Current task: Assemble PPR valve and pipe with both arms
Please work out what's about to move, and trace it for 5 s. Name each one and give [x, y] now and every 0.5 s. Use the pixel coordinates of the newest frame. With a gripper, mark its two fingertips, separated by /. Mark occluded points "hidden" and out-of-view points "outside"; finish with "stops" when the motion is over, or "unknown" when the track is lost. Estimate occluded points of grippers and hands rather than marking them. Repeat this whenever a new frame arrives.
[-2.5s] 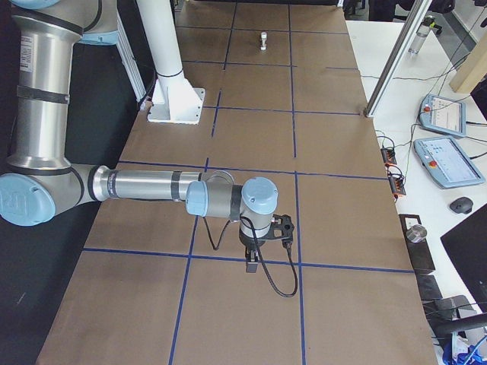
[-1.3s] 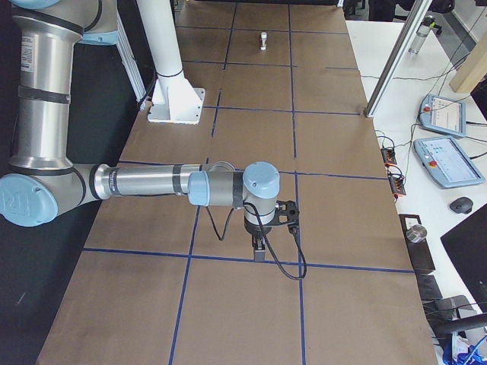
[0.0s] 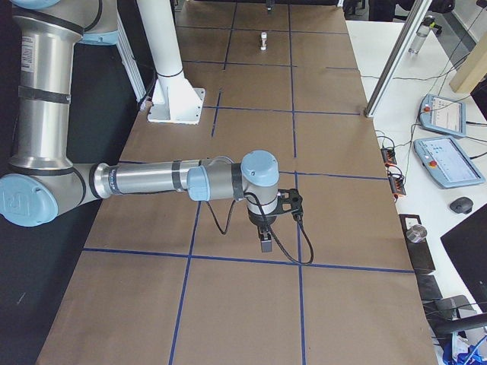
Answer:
white PPR valve: [263, 41] [263, 41] [263, 41] [263, 41] [263, 41] [263, 41] [263, 41] [264, 41] [266, 41] [268, 42] [265, 63]
robot's left gripper: [275, 8]/[272, 14] [273, 23]/[271, 30] [270, 30]/[268, 37] [269, 30]/[267, 37] [267, 31]/[265, 38] [267, 31]/[265, 38] [267, 31]/[265, 38] [266, 35]/[265, 38] [266, 34]/[265, 37] [270, 34]/[270, 37] [267, 54]/[267, 58]

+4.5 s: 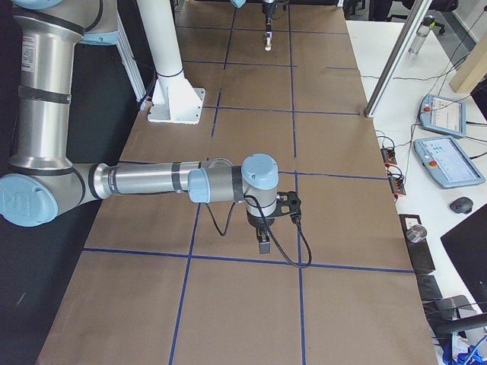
white PPR valve: [268, 42] [265, 64] [263, 80] [261, 93] [260, 101] stops
robot's left gripper: [270, 35]/[270, 38] [267, 56]/[267, 59] [267, 81]/[268, 86] [265, 92]/[266, 97] [263, 95]/[264, 99] [263, 95]/[264, 99] [263, 92]/[264, 101] [263, 82]/[264, 92] [269, 55]/[266, 65] [280, 25]/[276, 34] outside/[273, 3]
robot's right gripper: [260, 224]/[264, 250] [260, 224]/[263, 249] [260, 223]/[263, 249] [260, 223]/[263, 249] [259, 223]/[263, 249] [259, 223]/[263, 249] [259, 223]/[263, 249] [259, 222]/[263, 247] [262, 217]/[267, 242] [268, 203]/[275, 227] [277, 182]/[281, 204]

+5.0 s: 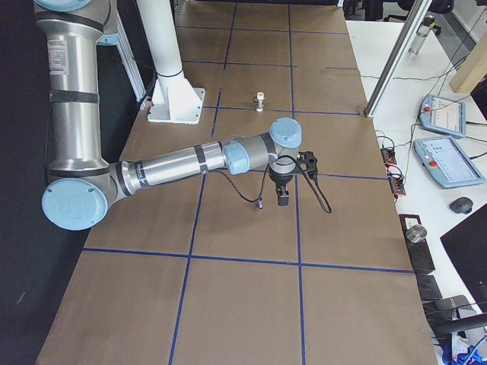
small metal pipe fitting: [259, 203] [259, 203] [259, 203] [259, 203] [259, 203] [259, 203] [260, 202] [264, 184] [268, 156] [269, 127] [270, 99]
robot's left gripper: outside/[272, 1] outside stops
robot's right gripper: [277, 180]/[281, 202] [279, 162]/[282, 182] [265, 172]/[268, 191] [260, 181]/[263, 200] [258, 189]/[262, 207] [258, 193]/[261, 207] [259, 199]/[260, 204] [263, 183]/[264, 188] [273, 138]/[274, 143] [270, 101]/[270, 105] [270, 86]/[269, 90]

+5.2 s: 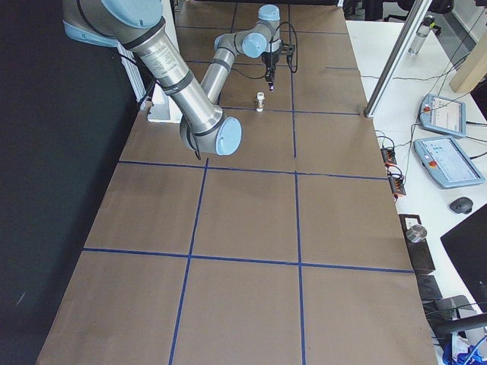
small metal pipe fitting: [271, 87] [268, 88] [265, 88] [262, 88] stops
robot's right gripper: [272, 82]/[271, 86] [270, 78]/[268, 82] [265, 82]/[264, 85] [263, 84]/[262, 86] [262, 85]/[260, 88] [261, 85]/[260, 88] [260, 86]/[259, 89] [259, 88]/[258, 91] [259, 88]/[258, 92] [261, 83]/[256, 92] [270, 82]/[266, 92]

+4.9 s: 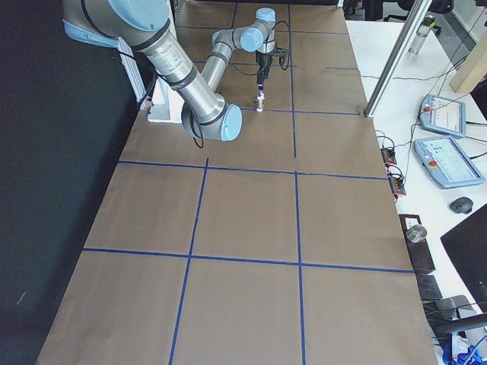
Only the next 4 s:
robot's right gripper: [266, 81]/[261, 90] [284, 97]/[283, 109] [287, 133]/[291, 148] [271, 183]/[279, 203] [241, 225]/[248, 251] [230, 251]/[234, 279] [240, 252]/[244, 280] stops

